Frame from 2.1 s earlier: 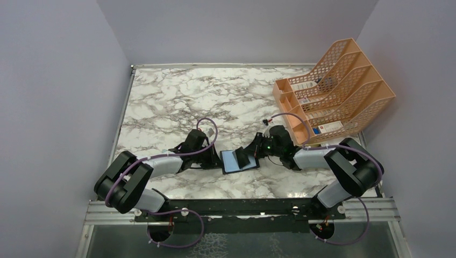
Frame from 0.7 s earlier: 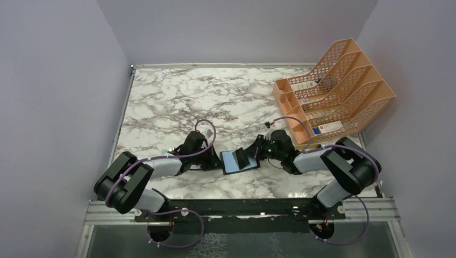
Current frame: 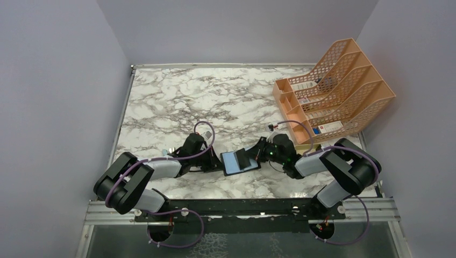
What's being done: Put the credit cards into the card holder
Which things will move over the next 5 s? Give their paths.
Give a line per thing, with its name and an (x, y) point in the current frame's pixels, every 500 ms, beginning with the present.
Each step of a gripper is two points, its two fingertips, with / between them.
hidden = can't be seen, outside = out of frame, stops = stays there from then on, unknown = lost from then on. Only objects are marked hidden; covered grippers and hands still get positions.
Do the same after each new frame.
black credit card: (242, 159) (244, 160) (244, 160) (239, 162) (238, 162) (238, 162) (236, 162) stops
robot's right gripper: (244, 153)/(245, 153) (243, 155)/(248, 155) (241, 155)/(249, 155) (237, 158)/(245, 158) (235, 159)/(241, 159) (237, 156)/(245, 156) (235, 158)/(242, 157) (235, 160)/(238, 160) (235, 153)/(243, 152) (261, 140)/(273, 140) (298, 126)/(310, 121)

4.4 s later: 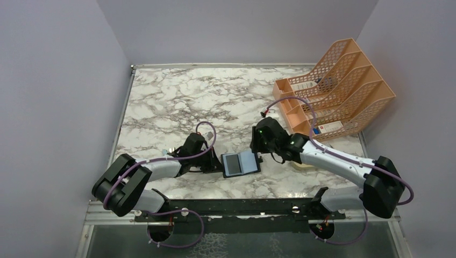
black credit card: hidden hidden hidden hidden hidden hidden hidden hidden (313, 146) (302, 135) (274, 134)
robot's left gripper: (225, 169)/(225, 169) (227, 170)/(227, 170) (229, 167)/(229, 167) (229, 168)/(229, 168) (229, 168)/(229, 168) (229, 167)/(229, 167) (229, 167)/(229, 167) (229, 167)/(229, 167) (229, 168)/(229, 168) (225, 165)/(228, 164) (220, 152)/(227, 151)
robot's right gripper: (252, 145)/(262, 144) (289, 126)/(301, 123) (318, 143)/(329, 136) (319, 148)/(328, 142) (321, 150)/(329, 144) (323, 149)/(327, 145) (324, 148)/(326, 145) (321, 144)/(322, 143) (314, 138)/(315, 137) (303, 119)/(304, 119) (271, 125)/(271, 125)

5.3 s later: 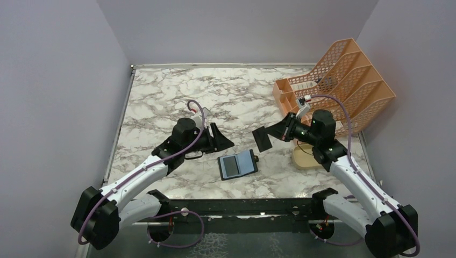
black credit card: (262, 139) (254, 140) (248, 141) (245, 143) (241, 151) (236, 159) (232, 166) (234, 166) (236, 164) stops
robot's left gripper: (227, 145)/(234, 144) (234, 140)/(239, 139) (238, 139)/(239, 138) (239, 138)/(239, 138) (237, 145)/(237, 145) (230, 158)/(230, 158) (230, 161)/(230, 161) (230, 162)/(230, 162) (233, 160)/(233, 160) stops
robot's right gripper: (265, 129)/(265, 129) (255, 130)/(255, 130) (251, 131)/(251, 131) (248, 133)/(248, 133) (250, 139)/(253, 140) (249, 143)/(254, 143) (247, 153)/(251, 153) (253, 157)/(256, 157) stops

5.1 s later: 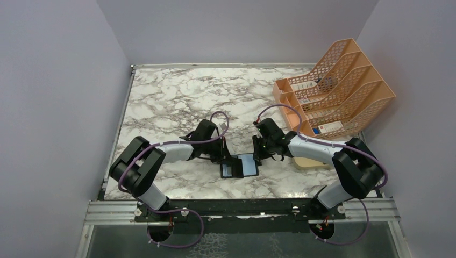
robot's left gripper: (234, 163)/(234, 163) (234, 162)/(234, 162) (234, 162)/(234, 162) (234, 161)/(234, 161) (235, 158)/(235, 158) (235, 158)/(235, 158) (236, 159)/(237, 158) (229, 158)/(236, 156) (232, 159)/(238, 157) (236, 162)/(243, 160) (240, 163)/(247, 161)

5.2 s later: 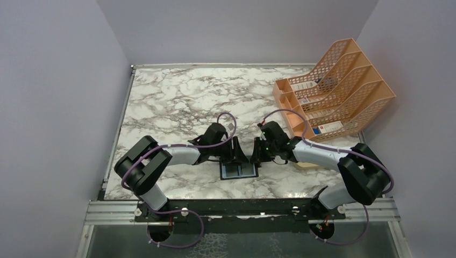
robot's left gripper: (241, 163)/(248, 161) (239, 162)/(246, 160) (230, 154)/(236, 153) (218, 158)/(226, 154) (220, 157)/(227, 154) (220, 159)/(227, 155) (223, 161)/(230, 157) (226, 162)/(233, 158) (230, 161)/(232, 160) (231, 158)/(231, 158) (222, 153)/(225, 152)
robot's right gripper: (251, 161)/(253, 160) (251, 158)/(254, 158) (247, 158)/(250, 157) (235, 163)/(237, 163) (236, 165)/(237, 165) (236, 165)/(238, 165) (236, 165)/(238, 165) (236, 165)/(238, 165) (236, 165)/(238, 165) (240, 162)/(243, 161) (244, 159)/(248, 158)

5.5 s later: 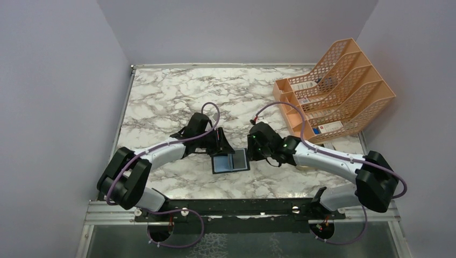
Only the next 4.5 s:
robot's left gripper: (229, 154)/(234, 152) (233, 155)/(238, 153) (222, 146)/(237, 144) (213, 143)/(229, 146) (207, 140)/(224, 146) (207, 141)/(225, 148) stops
robot's right gripper: (247, 155)/(251, 154) (256, 142)/(260, 141) (274, 137)/(283, 136) (303, 127)/(313, 125) (312, 130)/(321, 126) (313, 136)/(322, 131) (317, 143)/(325, 137) (322, 150)/(329, 143) stops

